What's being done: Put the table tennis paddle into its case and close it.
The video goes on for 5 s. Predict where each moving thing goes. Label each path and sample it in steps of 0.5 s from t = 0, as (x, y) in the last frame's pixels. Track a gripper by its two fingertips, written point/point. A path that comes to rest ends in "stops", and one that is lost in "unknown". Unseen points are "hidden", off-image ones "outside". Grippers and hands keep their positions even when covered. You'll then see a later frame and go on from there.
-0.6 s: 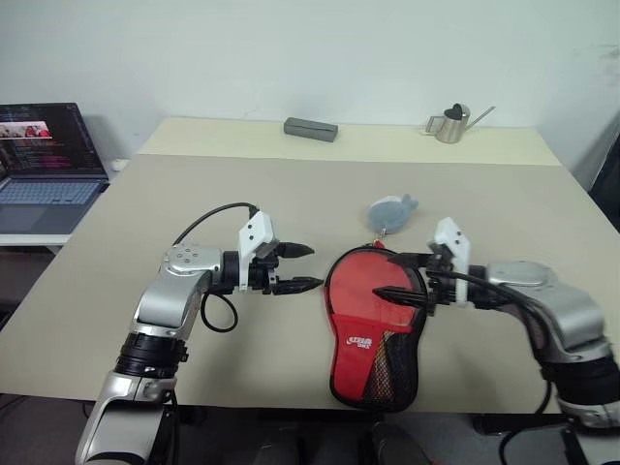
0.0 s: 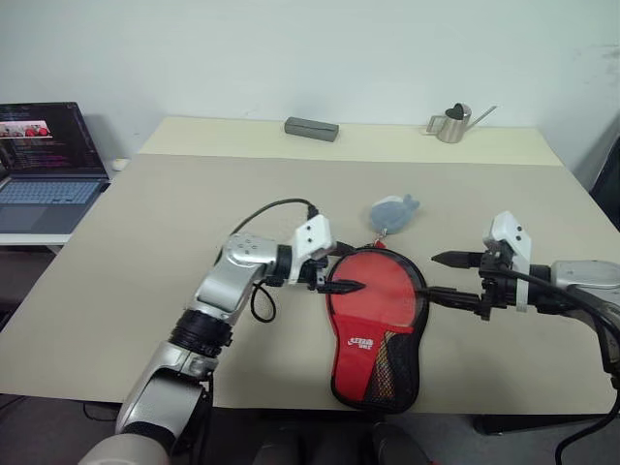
blue plush whale zipper charm: (392, 215) (392, 215) (392, 215) (392, 215) (392, 215) (391, 216) (389, 220) (394, 222) (405, 222) (421, 227) (452, 250)
left gripper: (356, 250)/(366, 286) (364, 260)/(373, 297) (371, 270)/(379, 307) (375, 272)/(380, 312) (373, 270)/(378, 309) (372, 270)/(378, 310) (372, 270)/(377, 310) (373, 270)/(377, 310) (374, 270)/(379, 309) (376, 269)/(381, 309) (381, 271)/(387, 310)
right gripper: (431, 258)/(415, 291) (440, 236)/(422, 266) (448, 215)/(428, 243) (445, 214)/(424, 243) (426, 186)/(405, 208) (403, 195)/(381, 211) (396, 205)/(376, 218) (402, 210)/(388, 221) (414, 211)/(401, 220) (429, 218)/(418, 224) (459, 242)/(449, 248)

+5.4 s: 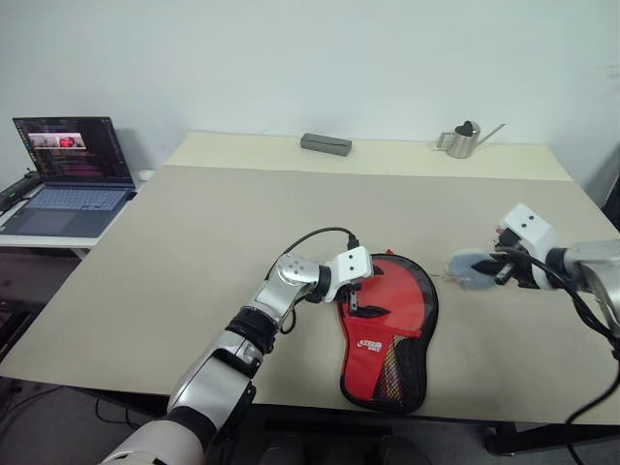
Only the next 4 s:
blue plush whale zipper charm: (474, 269) (489, 337) (492, 374) (481, 423) (460, 450) (436, 453) (412, 455) (409, 444) (405, 434)
left gripper: (385, 273)/(390, 312) (388, 275)/(394, 313) (398, 279)/(404, 318) (401, 280)/(406, 320) (401, 281)/(406, 320) (402, 281)/(407, 321) (389, 274)/(395, 314) (351, 257)/(362, 298) (313, 240)/(328, 282)
right gripper: (480, 260)/(471, 266) (492, 326)/(483, 336) (496, 370)/(488, 385) (488, 422)/(480, 441) (469, 447)/(462, 463) (446, 449)/(439, 463) (437, 419)/(440, 430) (461, 325)/(456, 342) (484, 231)/(473, 254)

